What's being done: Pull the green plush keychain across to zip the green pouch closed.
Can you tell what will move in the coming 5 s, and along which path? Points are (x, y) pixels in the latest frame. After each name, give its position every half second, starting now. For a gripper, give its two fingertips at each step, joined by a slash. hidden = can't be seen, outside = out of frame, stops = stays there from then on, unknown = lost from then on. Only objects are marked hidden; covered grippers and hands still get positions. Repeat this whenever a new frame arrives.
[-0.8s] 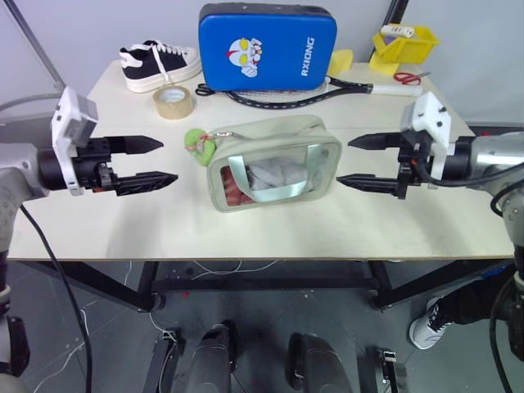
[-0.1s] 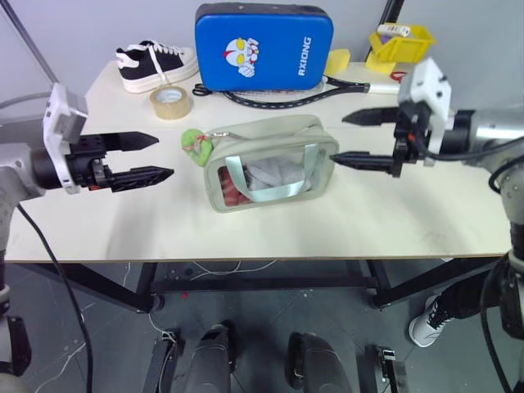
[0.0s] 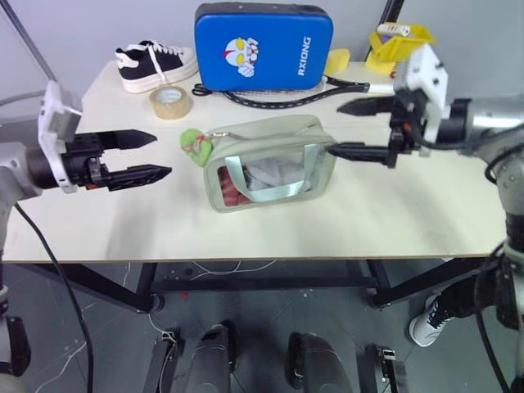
green zip pouch: (271, 163) (273, 164) (277, 172) (276, 174) (275, 172) (275, 171) (275, 170) (275, 169) (275, 169) (278, 170) (279, 170)
green plush keychain: (196, 146) (197, 145) (205, 144) (205, 143) (205, 142) (206, 139) (223, 121) (247, 118) (264, 129) (267, 131) (279, 123)
left gripper: (157, 138)/(172, 170) (163, 136)/(176, 170) (169, 142)/(182, 176) (175, 137)/(190, 167) (183, 127)/(201, 147) (197, 130)/(206, 138) (219, 115)/(222, 119) (219, 119)/(225, 130) (210, 154)/(218, 169) (214, 155)/(222, 163) (215, 156)/(223, 162)
right gripper: (336, 110)/(325, 149) (282, 137)/(275, 158) (288, 149)/(279, 172) (322, 153)/(316, 178) (330, 155)/(324, 171) (331, 156)/(323, 166) (330, 155)/(323, 165) (330, 153)/(322, 164) (329, 151)/(321, 162) (296, 98)/(279, 140) (285, 111)/(274, 129)

